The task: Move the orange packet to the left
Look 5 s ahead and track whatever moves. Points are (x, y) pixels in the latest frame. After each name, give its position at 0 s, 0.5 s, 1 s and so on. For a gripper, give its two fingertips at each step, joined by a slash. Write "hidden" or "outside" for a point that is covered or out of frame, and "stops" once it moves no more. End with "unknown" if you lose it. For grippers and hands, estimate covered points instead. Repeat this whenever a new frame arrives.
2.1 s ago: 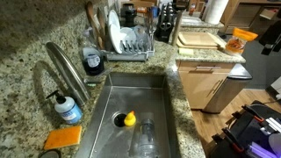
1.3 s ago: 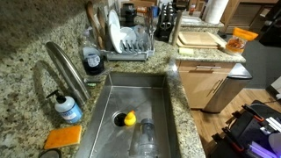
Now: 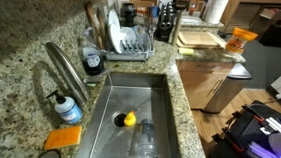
orange snack packet: (239, 41) (239, 41) (239, 41) (239, 41) (239, 41) (239, 41) (239, 42) (239, 42) (240, 39) (238, 35) (232, 33)
gripper: outside outside outside/(270, 14) (276, 22)/(265, 23) (266, 27)/(255, 28) (256, 33)/(247, 36) (250, 34)/(241, 37) (250, 41)/(244, 43) (245, 38)/(245, 38) (243, 34)/(243, 34) (235, 19)/(235, 19)

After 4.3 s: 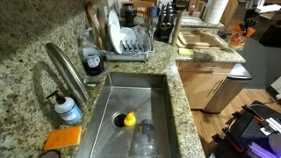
orange snack packet: (240, 37) (235, 34) (229, 31) (220, 32) (204, 34) (193, 35) (186, 36) (180, 39) (176, 45) (169, 53) (169, 52)
gripper: (245, 36)/(245, 36) (239, 25)/(239, 25) (232, 23)/(231, 23) (232, 27)/(232, 27) (208, 31)/(208, 31) (200, 30)/(200, 30) (191, 30)/(191, 31) (187, 34)/(187, 34) (180, 38)/(180, 38) (172, 44)/(172, 44) (171, 43)/(171, 43)

